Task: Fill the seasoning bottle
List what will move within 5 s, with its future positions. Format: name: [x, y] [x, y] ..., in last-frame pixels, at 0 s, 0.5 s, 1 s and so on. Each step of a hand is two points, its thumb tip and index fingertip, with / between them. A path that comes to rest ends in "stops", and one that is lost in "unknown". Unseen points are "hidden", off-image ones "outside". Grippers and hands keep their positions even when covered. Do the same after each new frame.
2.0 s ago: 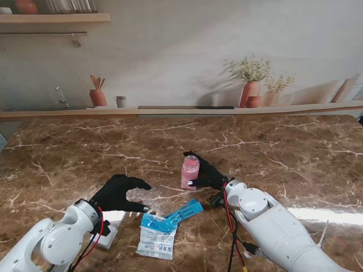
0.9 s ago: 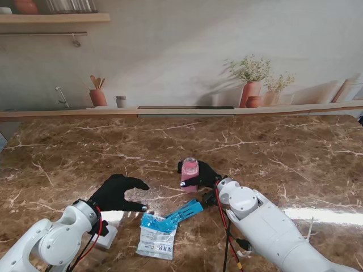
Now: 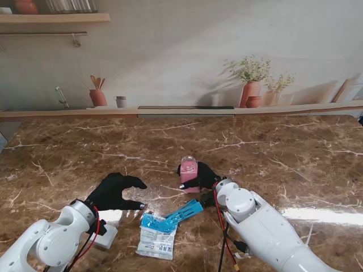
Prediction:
glass bottle with pink seasoning: [190, 175] [205, 164] [208, 164] [208, 168] [206, 169] [205, 169] [204, 168] [204, 167] [204, 167] [208, 167] [209, 167]
white square bottle cap: [104, 235] [104, 235] [104, 235] [104, 235] [104, 235] [105, 234] [108, 232] [113, 224] [114, 220] [117, 214] [138, 183]
left hand: [143, 206]/[146, 188] [145, 202]/[148, 182] [132, 205]/[138, 187] [116, 224]/[135, 196] [98, 249]/[128, 217] [93, 254]/[121, 222] [103, 245]/[122, 222] [109, 239]/[128, 215] [113, 235]/[126, 211] [116, 228]/[126, 204] [139, 197]/[147, 172]
right hand: [180, 186]/[178, 173] [193, 176]/[194, 159] [196, 180]/[200, 160] [197, 184]/[199, 164] [196, 185]/[198, 165] [194, 184]/[196, 165] [192, 184]/[195, 164] [193, 182]/[196, 163] [193, 182]/[196, 163] [196, 182]/[199, 163] [198, 182]/[200, 163]

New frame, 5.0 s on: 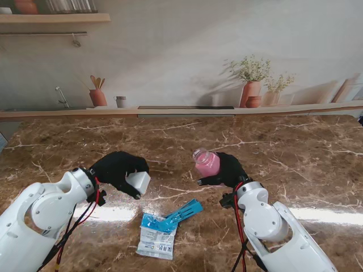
glass bottle with pink seasoning: [209, 167] [204, 169] [203, 172] [201, 174] [199, 175] [201, 173] [202, 172] stops
white square bottle cap: [138, 183] [171, 156] [184, 153] [190, 152] [192, 152] stops
left hand: [139, 197]/[147, 172] [172, 172]/[180, 145] [185, 168]/[195, 142] [190, 167]/[199, 141] [192, 168]/[202, 141] [193, 170]/[203, 144] [193, 172]/[206, 147] [190, 172]/[213, 149] [194, 166]/[206, 134] [198, 162]/[204, 137] [193, 166]/[210, 141]
right hand: [198, 182]/[200, 163] [195, 186]/[196, 166] [192, 188]/[194, 168] [189, 190]/[192, 170] [187, 190]/[191, 171] [188, 187]/[192, 169] [188, 186]/[192, 168] [189, 184]/[193, 166] stops

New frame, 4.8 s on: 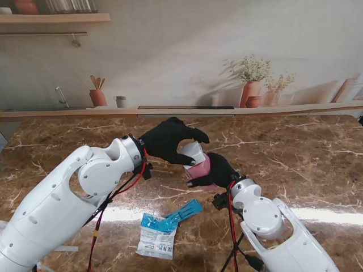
white square bottle cap: [193, 155] [195, 152] [197, 150] [200, 148] [200, 147] [200, 147] [199, 147] [197, 148] stops
left hand: [195, 163]/[208, 142] [191, 172]/[212, 141] [196, 163]/[215, 138] [200, 157]/[216, 131] [205, 153]/[209, 123] [202, 155]/[211, 122] [202, 152]/[207, 126] [207, 147]/[200, 134] [204, 156]/[205, 137] [195, 157]/[220, 139] [203, 151]/[207, 136]

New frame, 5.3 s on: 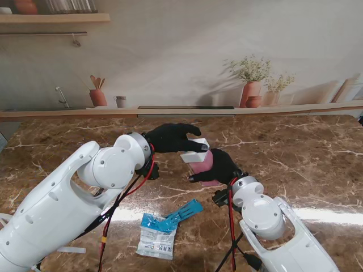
glass bottle with pink seasoning: [203, 167] [203, 167] [205, 169] [205, 170] [209, 163] [214, 162] [218, 163] [220, 164] [221, 166] [223, 168] [224, 169]
white square bottle cap: [195, 150] [197, 151] [200, 150] [200, 151] [207, 144] [213, 145] [218, 147] [220, 149] [221, 151] [223, 153] [226, 155]
left hand: [207, 148]/[200, 134] [199, 160]/[204, 137] [197, 159]/[214, 144] [194, 160]/[216, 142] [186, 158]/[197, 131] [175, 164]/[181, 137] [163, 173]/[166, 147] [162, 174]/[165, 149] stops
right hand: [189, 179]/[193, 162] [190, 180]/[193, 163] [191, 180]/[195, 163] [192, 182]/[195, 164] [195, 172]/[200, 156] [200, 168]/[206, 154] [205, 167]/[212, 154] [207, 168]/[214, 155] [209, 169]/[216, 157] [211, 170]/[218, 157] [214, 172]/[224, 155]

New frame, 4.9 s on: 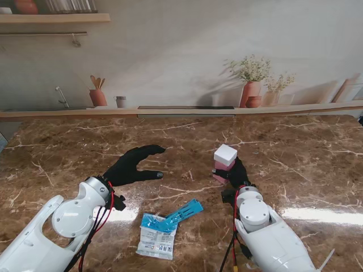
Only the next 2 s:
left hand: [162, 175]/[165, 150] [163, 177]/[166, 151] [160, 180]/[162, 152] [157, 184]/[158, 153] [155, 185]/[155, 154]
right hand: [213, 171]/[222, 156] [221, 173]/[233, 149] [218, 178]/[225, 147] [215, 182]/[218, 146] [214, 184]/[213, 145]

